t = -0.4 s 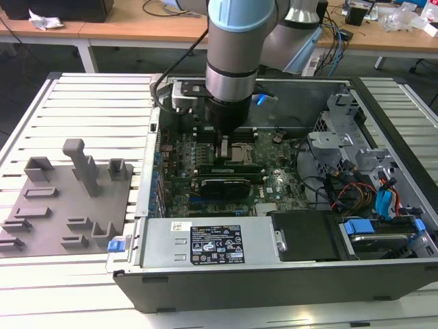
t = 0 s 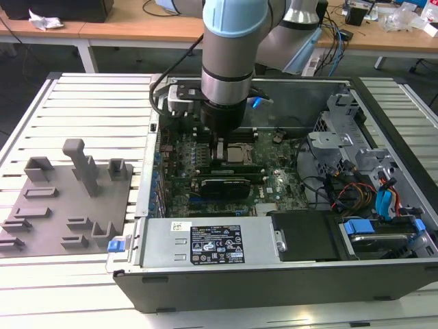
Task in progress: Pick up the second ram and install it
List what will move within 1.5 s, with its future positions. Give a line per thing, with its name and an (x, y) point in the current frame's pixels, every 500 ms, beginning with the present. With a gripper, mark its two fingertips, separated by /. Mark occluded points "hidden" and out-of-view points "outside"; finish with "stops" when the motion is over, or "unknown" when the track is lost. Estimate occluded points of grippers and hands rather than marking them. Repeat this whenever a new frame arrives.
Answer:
robot gripper: (218, 167)/(218, 163) (223, 164)/(223, 160) (227, 161)/(227, 157) (232, 158)/(232, 154)

